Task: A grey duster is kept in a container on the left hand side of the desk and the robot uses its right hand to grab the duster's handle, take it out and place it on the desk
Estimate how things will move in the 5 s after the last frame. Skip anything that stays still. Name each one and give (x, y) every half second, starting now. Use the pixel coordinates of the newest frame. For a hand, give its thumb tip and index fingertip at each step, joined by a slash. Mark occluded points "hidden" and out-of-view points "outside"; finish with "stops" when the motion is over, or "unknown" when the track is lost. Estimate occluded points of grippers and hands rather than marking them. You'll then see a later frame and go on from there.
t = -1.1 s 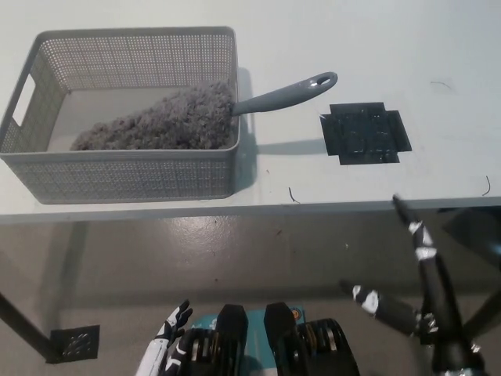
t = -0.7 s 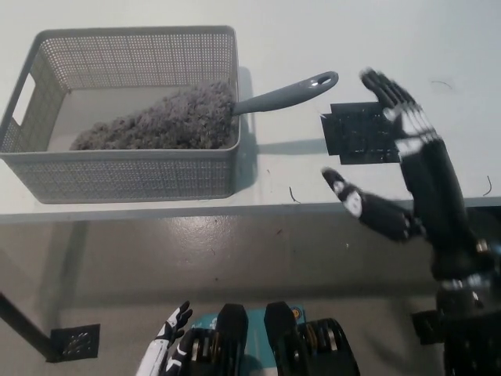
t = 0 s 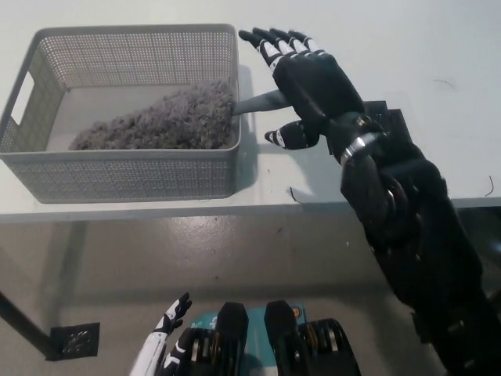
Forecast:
grey fluffy duster: (194, 117) (193, 117) (188, 112) (189, 110) (183, 107) (158, 85) (161, 82) (205, 31) (315, 0) (387, 5) (418, 32)
left robot hand: (189, 329)/(188, 294) (190, 327)/(189, 288) (192, 327)/(191, 285) (195, 329)/(196, 287) (195, 329)/(196, 286) (194, 329)/(196, 288) (194, 330)/(197, 288) (194, 329)/(198, 289) (195, 329)/(198, 289) (190, 330)/(192, 287) (177, 336)/(178, 292)
right robot hand: (265, 136)/(239, 33) (298, 134)/(275, 46) (267, 92)/(243, 2) (238, 100)/(215, 11) (290, 116)/(273, 49) (296, 128)/(285, 115) (294, 126)/(283, 114) (288, 116)/(281, 109) (318, 80)/(312, 66) (375, 65)/(370, 45) (434, 151)/(428, 126)

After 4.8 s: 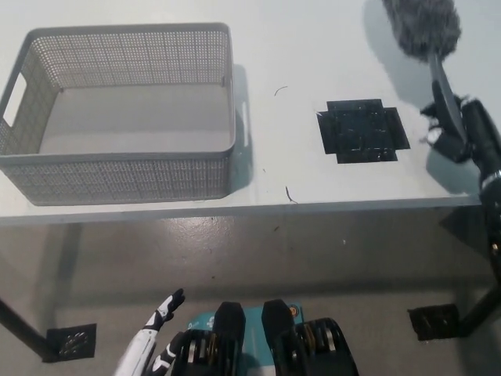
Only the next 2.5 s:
grey fluffy duster: (420, 16) (416, 65) (410, 95) stops
left robot hand: (180, 334)/(182, 290) (172, 339)/(170, 296) (171, 335)/(168, 293) (172, 330)/(170, 288) (177, 326)/(174, 284) (187, 320)/(185, 282)
right robot hand: (424, 139)/(421, 112) (454, 174)/(441, 155) (457, 172)/(459, 107) (458, 129)/(470, 42) (396, 174)/(438, 63) (345, 312)/(384, 206)

